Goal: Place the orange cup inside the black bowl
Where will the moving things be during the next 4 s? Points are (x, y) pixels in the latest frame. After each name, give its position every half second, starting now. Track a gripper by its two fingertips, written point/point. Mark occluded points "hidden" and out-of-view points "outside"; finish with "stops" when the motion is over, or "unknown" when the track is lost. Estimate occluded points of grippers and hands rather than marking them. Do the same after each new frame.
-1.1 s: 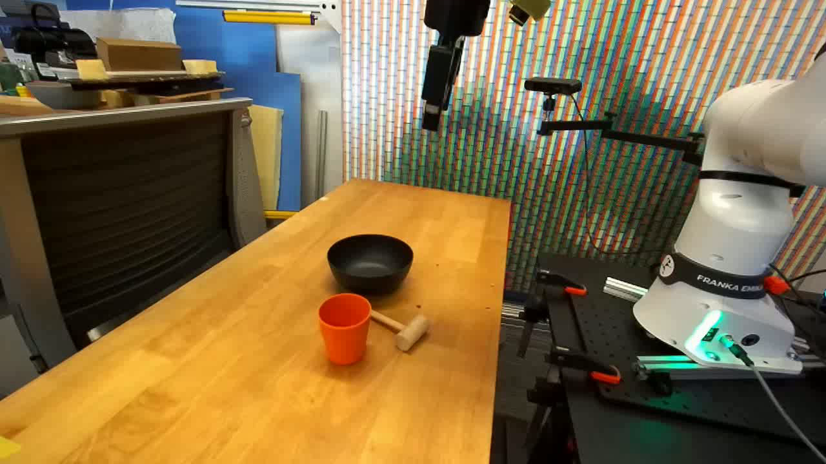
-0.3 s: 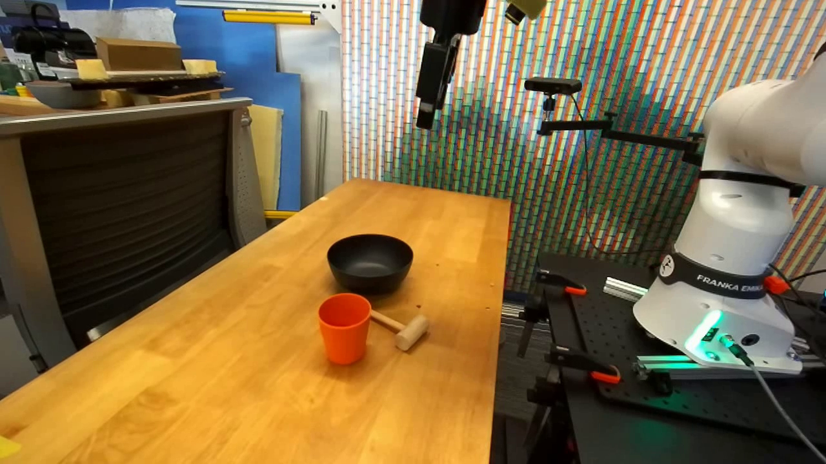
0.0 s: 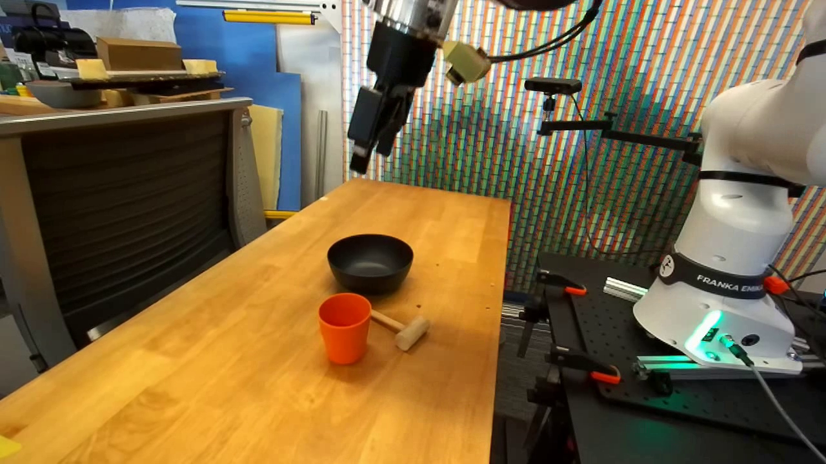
orange cup: (345, 327) (345, 327) (342, 325) (337, 321) (332, 318) (345, 301) (361, 283) (375, 265) (373, 264)
black robot gripper: (357, 171)/(383, 155) (328, 275)/(358, 249) (325, 309)/(350, 285) (335, 308)/(351, 293) (345, 307)/(351, 301) (359, 293)/(364, 288) (374, 278)/(379, 273) (387, 263)/(394, 259) (361, 259)/(400, 254)

